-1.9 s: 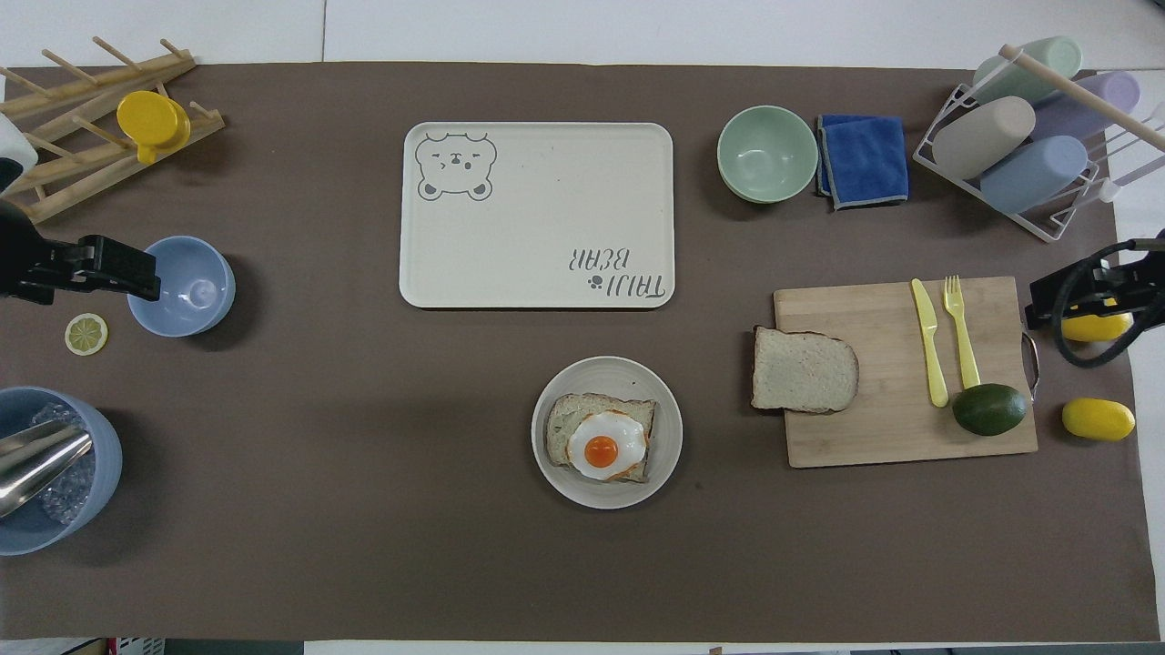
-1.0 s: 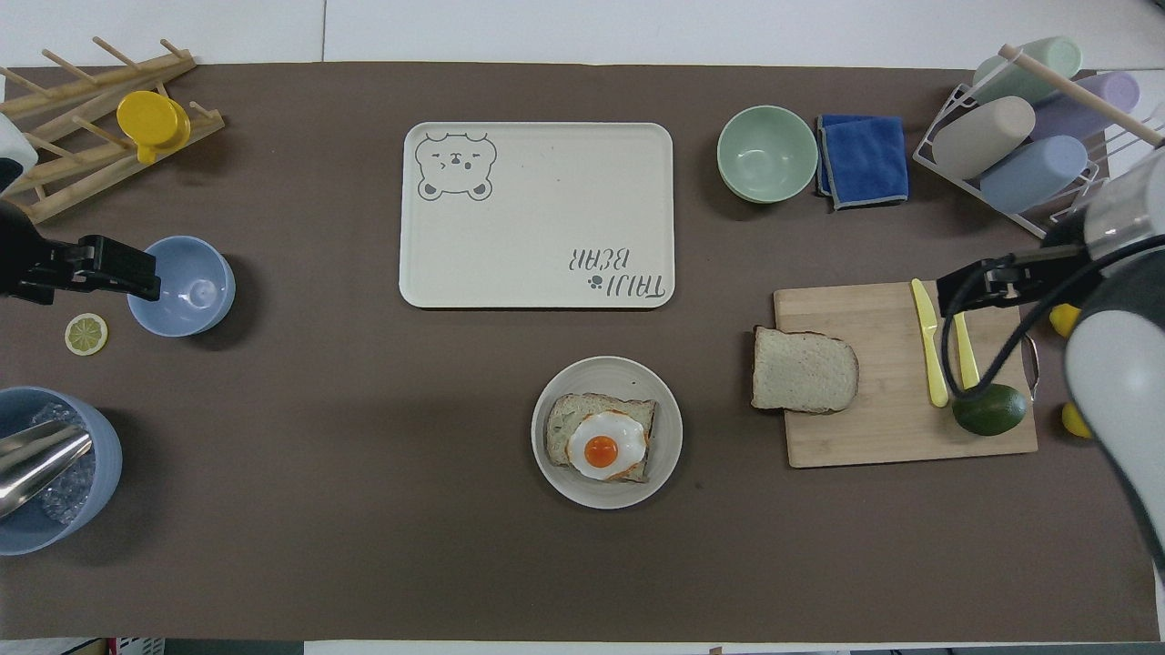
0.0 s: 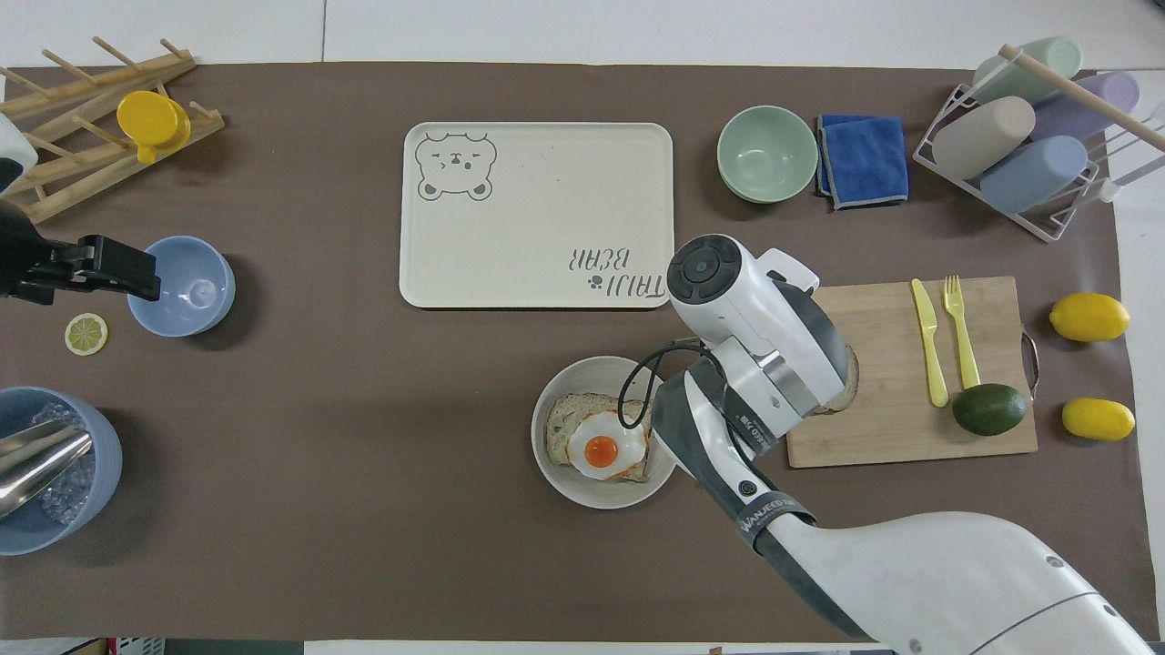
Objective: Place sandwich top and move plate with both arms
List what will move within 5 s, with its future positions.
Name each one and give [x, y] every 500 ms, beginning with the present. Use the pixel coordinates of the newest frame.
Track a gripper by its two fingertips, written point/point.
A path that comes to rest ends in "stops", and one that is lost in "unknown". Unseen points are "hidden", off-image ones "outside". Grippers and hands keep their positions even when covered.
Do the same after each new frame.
plain bread slice: [803, 371] [808, 371] [780, 373] [675, 393] [634, 428] [624, 430] stops
robot's left gripper: [145, 286]/[43, 291] [145, 286]/[43, 291] [145, 286]/[43, 291] [145, 286]/[43, 291] [145, 286]/[43, 291] [145, 286]/[43, 291] [144, 287]/[42, 292] [176, 307]/[78, 311] [362, 336]/[282, 343] [490, 388]/[427, 392] [537, 405]/[488, 410]
robot's right gripper: [799, 359]/[734, 365] [803, 367]/[749, 376] [784, 362]/[774, 364] [661, 394]/[654, 398] [607, 438]/[601, 441] [596, 423]/[553, 438] [739, 314]/[660, 315] [983, 294]/[890, 288] [1085, 318]/[987, 316] stops

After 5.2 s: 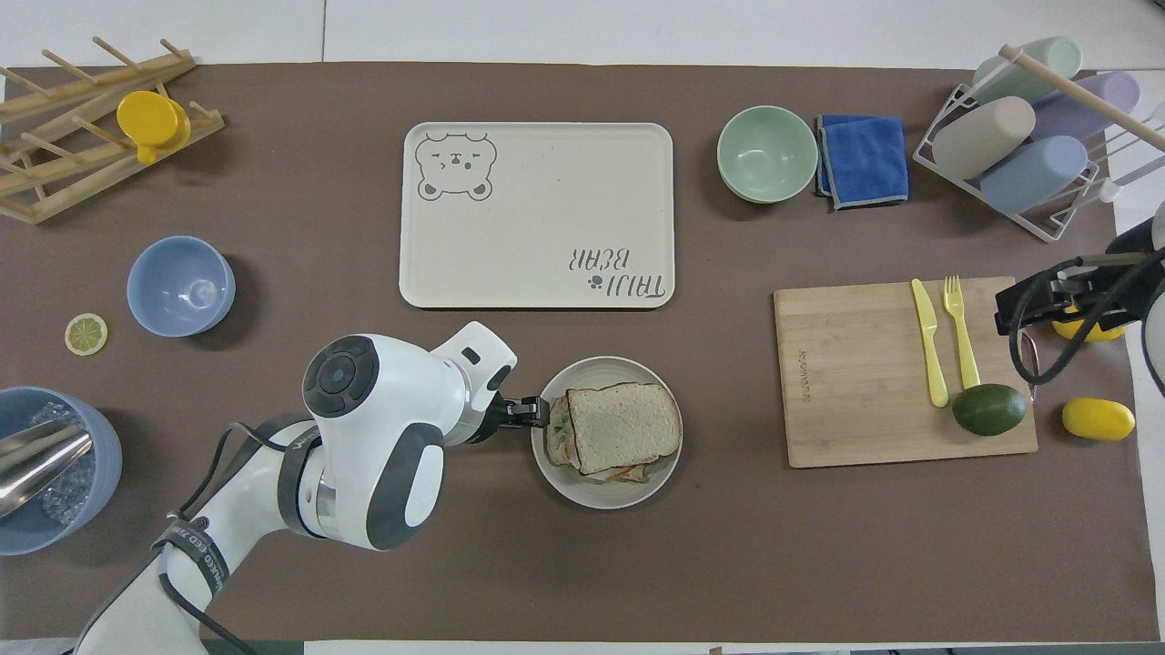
plain bread slice: [623, 428] [623, 428] [623, 427] [605, 385] [560, 290] [512, 210] [516, 198] stops
round white plate: [606, 431] [606, 431] [608, 431] [592, 393] [549, 303] [502, 223] [506, 211] stops
bread slice with fried egg: [601, 438] [601, 438] [602, 438] [586, 398] [544, 308] [497, 227] [501, 215] stops
robot's left gripper: [540, 412]/[497, 417] [551, 425]/[515, 429] [544, 430]/[537, 430] [532, 418]/[530, 419] [472, 317]/[470, 317] [423, 229]/[421, 230] [436, 219]/[434, 220] [431, 209]/[403, 220] [272, 197]/[204, 221] [126, 293]/[28, 307] [88, 317]/outside
robot's right gripper: [1092, 320]/[998, 324] [1097, 320]/[1003, 324] [1114, 318]/[1019, 319] stops

